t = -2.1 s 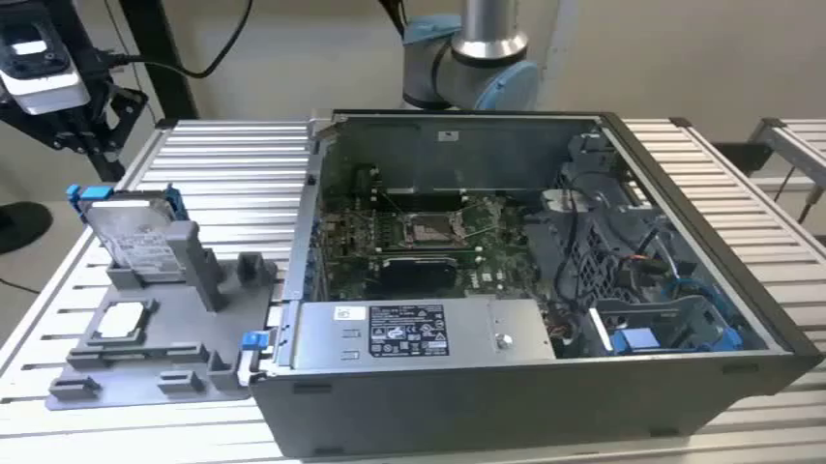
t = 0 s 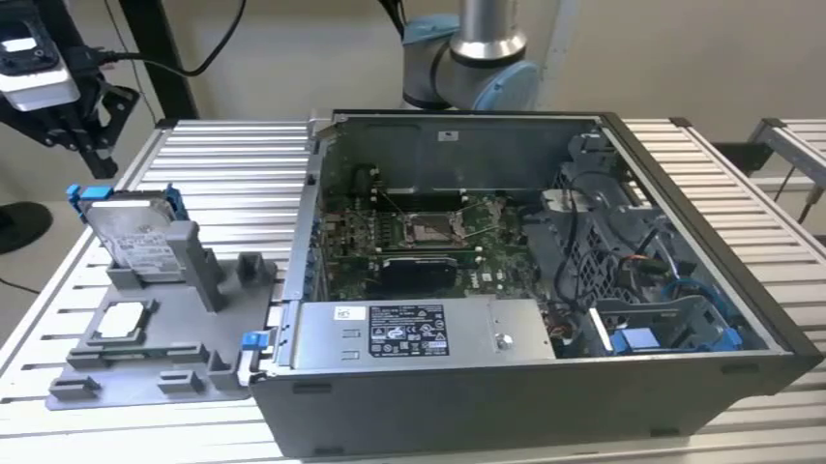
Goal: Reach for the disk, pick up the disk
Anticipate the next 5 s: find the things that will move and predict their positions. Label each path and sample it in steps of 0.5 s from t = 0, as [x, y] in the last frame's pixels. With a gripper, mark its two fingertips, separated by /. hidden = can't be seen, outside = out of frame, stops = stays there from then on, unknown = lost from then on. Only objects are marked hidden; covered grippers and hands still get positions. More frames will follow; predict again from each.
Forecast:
gripper: [108, 173]/[108, 173] [100, 172]/[100, 172] [92, 171]/[92, 171] [86, 171]/[86, 171] stops

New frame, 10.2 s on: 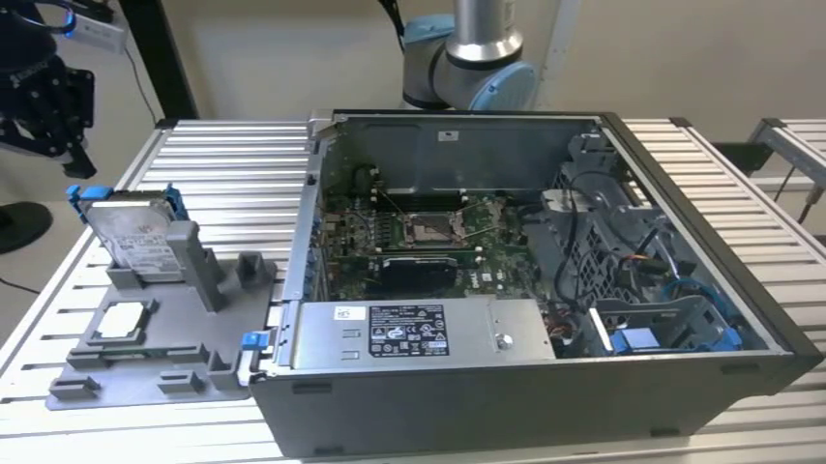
gripper: [84, 173]/[84, 173] [84, 174]/[84, 174] [84, 174]/[84, 174] [85, 174]/[85, 174] [85, 174]/[85, 174] [85, 175]/[85, 175] [85, 175]/[85, 175] [85, 175]/[85, 175] [99, 142]/[59, 191] stops

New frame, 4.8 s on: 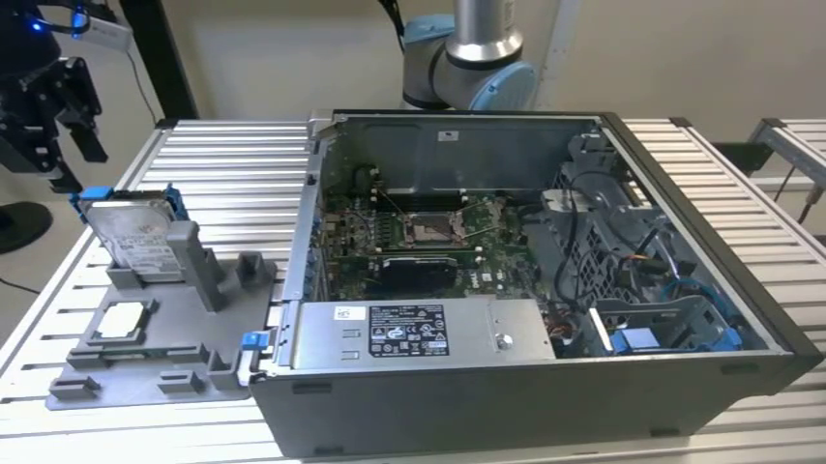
gripper: [99, 143]/[60, 192] [101, 147]/[62, 197] [103, 152]/[66, 201] [105, 155]/[69, 205] [105, 158]/[72, 208] [107, 162]/[75, 213] [108, 167]/[77, 218] [111, 172]/[79, 223] [112, 177]/[81, 227] [114, 181]/[83, 232] [116, 186]/[86, 237]

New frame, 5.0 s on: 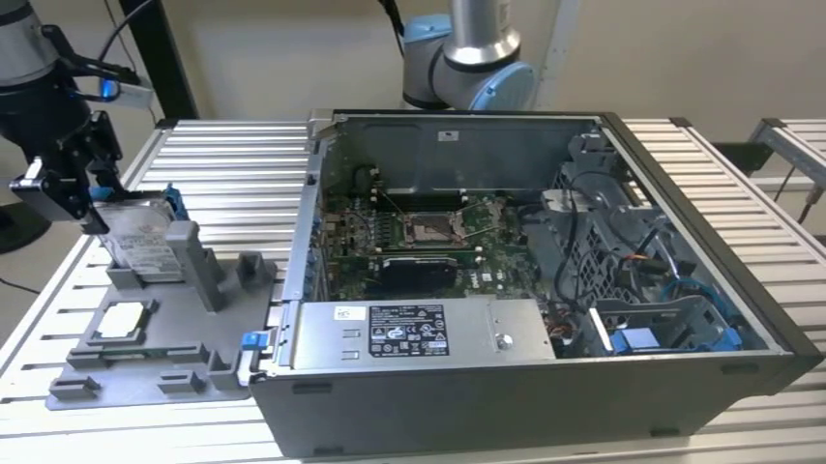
gripper: [116, 186]/[86, 237] [118, 190]/[88, 242] [120, 195]/[92, 246] [123, 199]/[94, 251] [125, 203]/[97, 254] [126, 205]/[98, 257] [126, 205]/[98, 257] [117, 238]/[117, 238] stops

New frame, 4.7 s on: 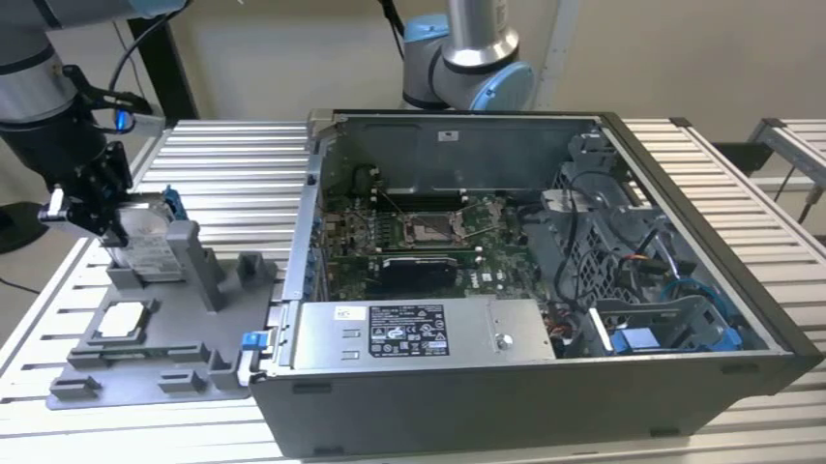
hard disk in blue caddy: [145, 237] [145, 237] [144, 236] [142, 233] [141, 229] [139, 227] [139, 227] [139, 226] [137, 225] [135, 221] [133, 217]
gripper: [117, 238]/[117, 238] [118, 238]/[118, 238] [118, 238]/[118, 238] [115, 234]/[115, 234] [114, 230]/[114, 230] [113, 228]/[113, 228] [113, 228]/[113, 228] [113, 228]/[113, 228] [112, 226]/[112, 226] [110, 222]/[110, 222] [108, 217]/[108, 217]

